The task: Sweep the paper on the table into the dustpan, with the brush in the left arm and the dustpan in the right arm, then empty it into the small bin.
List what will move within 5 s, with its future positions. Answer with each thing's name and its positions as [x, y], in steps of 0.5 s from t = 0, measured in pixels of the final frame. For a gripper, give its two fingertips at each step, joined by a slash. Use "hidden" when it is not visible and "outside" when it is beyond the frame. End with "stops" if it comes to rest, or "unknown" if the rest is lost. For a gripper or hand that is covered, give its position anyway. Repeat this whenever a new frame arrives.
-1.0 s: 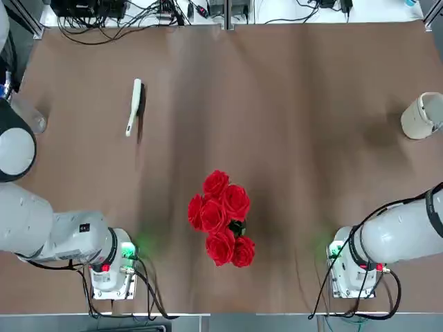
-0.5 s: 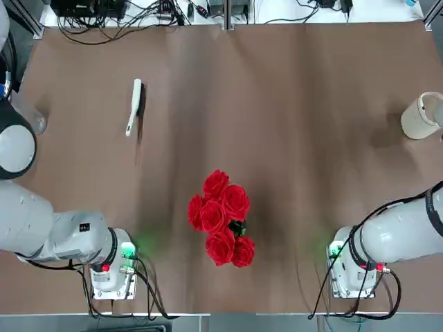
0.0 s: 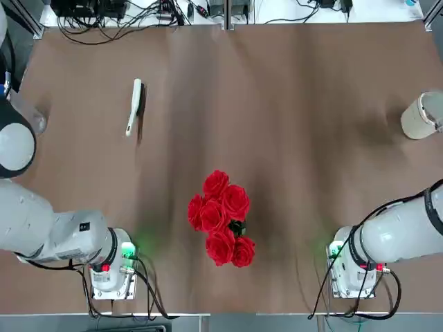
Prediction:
pale green dustpan: [439, 105] [409, 74] [380, 43] [356, 30] [341, 34] [334, 50] [328, 70] [322, 90] [323, 101] [325, 105] [325, 107]
right gripper: outside outside [396, 48]/[386, 46] [383, 46]/[377, 43] [373, 48]/[372, 42] [367, 56]/[367, 49] [360, 67]/[359, 61] [353, 79]/[351, 73] [353, 91]/[350, 86] [354, 97]/[351, 91] [354, 98]/[352, 93]

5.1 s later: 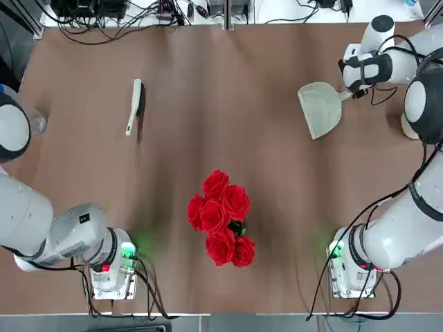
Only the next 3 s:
right gripper: [354, 98]/[352, 93] [361, 95]/[357, 87] [368, 62]/[366, 57] [367, 38]/[365, 35] [371, 26]/[368, 23] outside outside

